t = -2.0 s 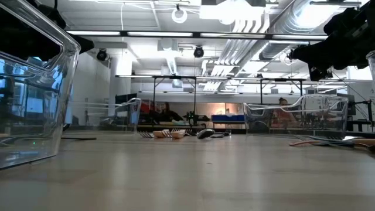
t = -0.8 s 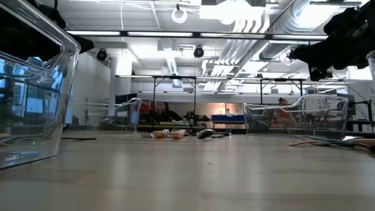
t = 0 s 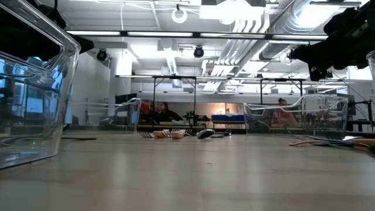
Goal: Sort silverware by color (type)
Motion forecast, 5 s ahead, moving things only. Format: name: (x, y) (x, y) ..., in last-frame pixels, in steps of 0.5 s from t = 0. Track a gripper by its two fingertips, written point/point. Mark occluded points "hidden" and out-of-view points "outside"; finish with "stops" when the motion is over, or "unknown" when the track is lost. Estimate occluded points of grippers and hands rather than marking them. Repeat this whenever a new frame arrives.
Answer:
robot's left gripper: (94, 46)/(94, 46) (94, 46)/(94, 46) (94, 46)/(94, 46) (94, 46)/(94, 46) (94, 46)/(94, 46) (92, 15)/(92, 14) outside outside stops
robot's right gripper: (293, 56)/(293, 56) (293, 56)/(293, 56) (293, 56)/(293, 56) (291, 32)/(291, 32) (295, 23)/(295, 23) outside outside (239, 35)/(239, 39) (231, 99)/(225, 100) (217, 126)/(212, 124) (215, 133)/(212, 131)

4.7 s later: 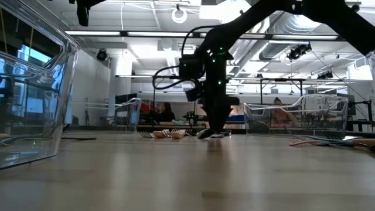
silver metal spoon: (210, 134) (210, 134) (209, 134) (211, 132) (204, 110) (206, 69) (229, 41) (230, 18) (218, 11) (204, 9) (202, 10)
robot's left gripper: outside outside outside outside outside outside outside outside (164, 0)/outside (197, 14)/outside (205, 20)/(209, 7)
robot's right gripper: (218, 132)/(213, 130) (215, 133)/(213, 132) (214, 135)/(212, 134) (215, 135)/(214, 134) (201, 107)/(201, 107) (203, 66)/(203, 66) (232, 43)/(232, 43) (223, 1)/(223, 1) outside outside outside

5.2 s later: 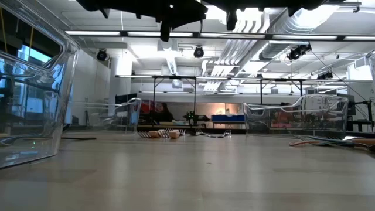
silver metal spoon: (202, 11) (202, 11) (197, 11) (170, 12) (146, 6) (136, 11) (123, 46) (113, 77) (103, 97) (98, 116) (98, 126)
robot's left gripper: (207, 15)/(207, 13) (206, 17)/(206, 16) (201, 17)/(202, 17) (178, 22)/(178, 22) (147, 8)/(147, 7) (141, 22)/(141, 21) (114, 60)/(114, 60) (101, 91)/(101, 91) (83, 105)/(83, 105) (82, 119)/(82, 120) (82, 128)/(83, 129)
robot's right gripper: outside outside outside/(206, 3) (240, 5)/(238, 20) outside/(243, 12) outside/(243, 8) outside/(243, 8) outside/(243, 9) (239, 26)/(239, 26) (237, 30)/(237, 30) (236, 26)/(236, 26)

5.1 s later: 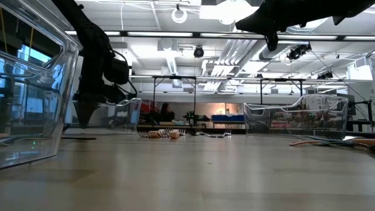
robot's left gripper: (82, 128)/(83, 129) (90, 122)/(92, 123) (121, 75)/(124, 73) outside outside (135, 11)/(134, 4) (134, 7)/(134, 7) stops
robot's right gripper: (236, 26)/(236, 26) (236, 26)/(236, 26) (236, 26)/(236, 26) (236, 26)/(236, 26) (235, 13)/(235, 13) (233, 10)/(233, 10) (232, 7)/(232, 7) (232, 7)/(232, 7) (238, 11)/(237, 25) (265, 3)/(265, 23) (371, 85)/outside

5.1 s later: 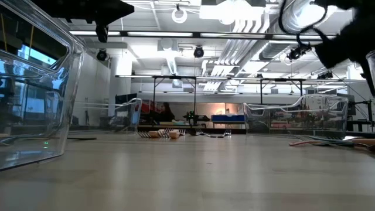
pink-handled utensil: (326, 143) (326, 143) (326, 143) (323, 142) (323, 142) (323, 142) (323, 142) (312, 142) (305, 142) stops
blue-handled utensil: (343, 143) (343, 143) (343, 143) (342, 143) (342, 143) (342, 143) (339, 143) (334, 143) stops
fork with wooden handle: (356, 142) (356, 142) (356, 142) (354, 142) (354, 142) (354, 142) (352, 142) (347, 142) stops
robot's right gripper: outside outside outside (374, 133)/outside outside outside outside outside (374, 138)/outside (362, 137)/(366, 138) (369, 142)/(370, 142)

